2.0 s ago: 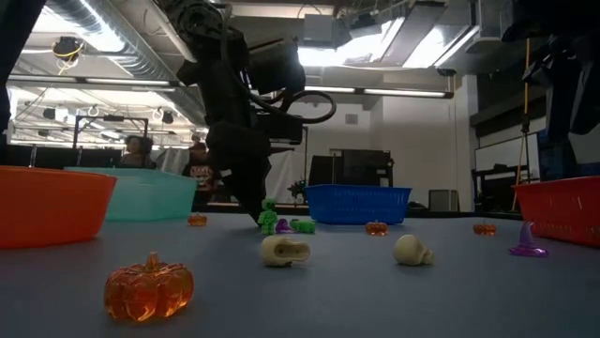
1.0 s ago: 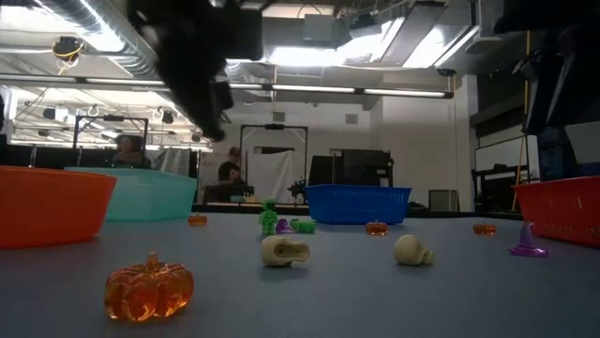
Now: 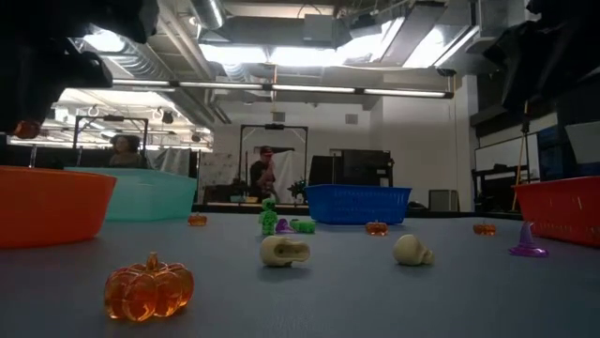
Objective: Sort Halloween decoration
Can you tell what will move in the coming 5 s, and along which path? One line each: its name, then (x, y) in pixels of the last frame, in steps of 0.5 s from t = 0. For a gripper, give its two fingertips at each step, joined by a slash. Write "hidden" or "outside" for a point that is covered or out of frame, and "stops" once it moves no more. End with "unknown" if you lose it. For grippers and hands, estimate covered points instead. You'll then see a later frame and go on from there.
purple witch hat: (528, 242) (528, 242) (528, 242) (528, 242) (528, 242) (528, 242) (528, 242) (528, 242) (530, 242) (511, 217) (417, 179)
robot's left gripper: (13, 136)/outside (45, 143)/(17, 131) (132, 136)/(115, 123) (219, 114)/(206, 99) (229, 118)/(216, 106) stops
robot's right gripper: (551, 80)/(515, 95) (556, 79)/(518, 95) (549, 35)/(502, 64) (567, 144)/(508, 149) (562, 219)/(504, 209) (563, 228)/(506, 215) (545, 224)/(513, 216) (543, 223)/(529, 220) (537, 222)/(534, 221) (515, 190)/(514, 190) (421, 155)/(421, 154)

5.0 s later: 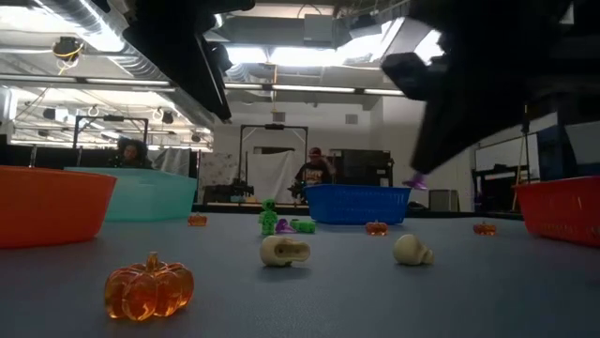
purple witch hat: (417, 179) (350, 175) (341, 167) (333, 160) (330, 159) hidden hidden hidden hidden hidden hidden
robot's left gripper: (229, 118)/(216, 106) (228, 118)/(216, 106) (230, 118)/(219, 107) (233, 118)/(223, 108) (236, 117)/(226, 106) (242, 111)/(234, 98) (262, 16)/outside outside (169, 205)/(9, 194) (200, 248)/(89, 261) (175, 300)/outside
robot's right gripper: (421, 155)/(421, 154) (353, 155)/(353, 155) (343, 168)/(343, 168) (331, 151)/(331, 151) (332, 146)/(332, 146) (335, 148)/(333, 144) stops

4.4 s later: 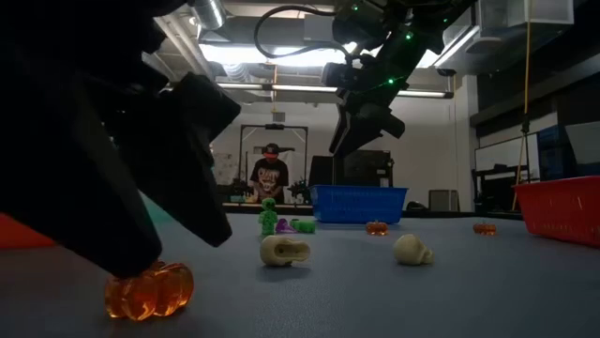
orange translucent pumpkin: (149, 289) (146, 290) (143, 290) (143, 249) (145, 179) (147, 110) (117, 66) (60, 93) (25, 110) hidden hidden
robot's left gripper: (212, 242)/(118, 254) (178, 285)/(45, 322) (172, 304)/outside (159, 310)/outside (152, 312)/(91, 335) (177, 188)/(126, 179) (128, 35)/(94, 11) (27, 112)/(2, 105) (23, 117)/outside (49, 118)/(22, 112) (55, 116)/(22, 107)
robot's right gripper: (337, 151)/(334, 145) (337, 151)/(334, 145) (337, 151)/(334, 145) (337, 151)/(334, 145) (337, 151)/(334, 145) (337, 151)/(334, 145) (337, 151)/(334, 145) (338, 151)/(334, 146) (325, 143)/(322, 139) (314, 128)/(309, 128) (301, 85)/(292, 87)

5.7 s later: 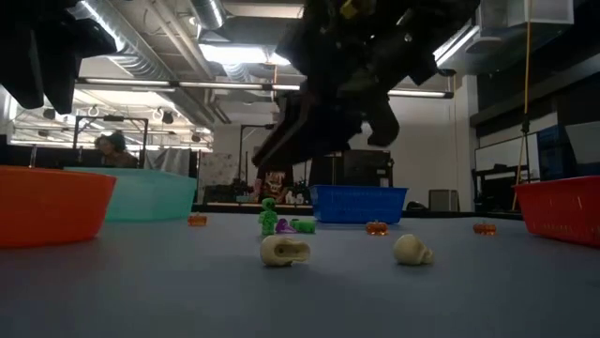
green toy figure: (268, 217) (268, 217) (268, 217) (268, 217) (268, 217) (269, 216) (298, 157) (403, 74) (559, 81) hidden hidden
robot's left gripper: (58, 115)/(25, 104) (59, 114)/(26, 103) (59, 114)/(26, 102) (63, 112)/(31, 101) (70, 111)/(40, 100) (70, 111)/(40, 100) (72, 109)/(42, 97) (131, 79)/(112, 59) (187, 41)/(182, 14) (228, 30)/outside (256, 125)/(252, 103)
robot's right gripper: (263, 153)/(255, 150) (265, 186)/(258, 181) (267, 189)/(260, 185) (270, 215)/(262, 209) (269, 214)/(261, 208) (267, 213)/(264, 210) (272, 158)/(270, 159) (419, 34)/(415, 40) outside outside outside/(598, 90)

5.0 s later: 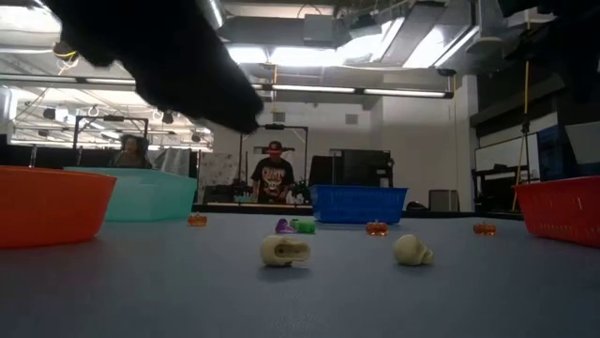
white toy skull: (284, 251) (284, 251) (284, 251) (284, 251) (284, 251) (285, 251) (286, 251) (286, 196) (260, 80) (218, 38) (165, 96)
robot's left gripper: (256, 125)/(252, 103) (281, 218)/(285, 218) (290, 238)/(295, 241) (284, 257)/(287, 263) (282, 261)/(281, 269) (281, 263)/(280, 267) (281, 263)/(281, 266) (296, 197)/(297, 195) (267, 86)/(267, 81) (223, 40)/(225, 37) (169, 96)/(170, 97)
robot's right gripper: outside/(598, 90) outside/(595, 90) outside/(591, 89) outside/(591, 89) outside/(591, 89) outside/(591, 89) outside/(591, 89) outside/(590, 89) outside/(587, 88) outside/(586, 88) outside/(581, 86)

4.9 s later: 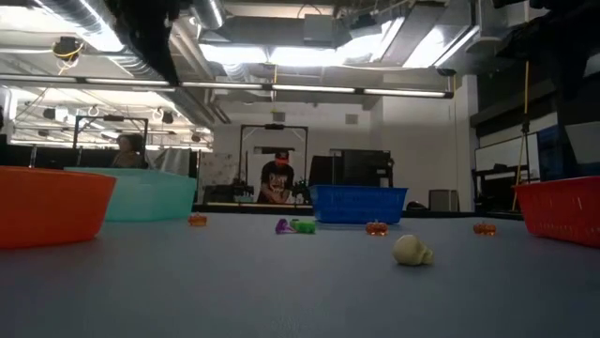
white toy skull: (172, 81) (135, 159) hidden hidden hidden hidden hidden hidden hidden hidden hidden
robot's left gripper: (175, 84)/(176, 84) (136, 157)/(137, 159) (128, 173)/(130, 178) (131, 171)/(136, 179) (138, 171)/(144, 177) stops
robot's right gripper: outside/(583, 87) outside/(577, 84) outside/(559, 74) (549, 57)/(507, 76) (482, 39)/(448, 50) (417, 68)/(404, 75) (383, 117)/(367, 121) (389, 215)/(370, 209) (393, 228)/(372, 221) (391, 228)/(378, 224) (380, 225)/(369, 222)

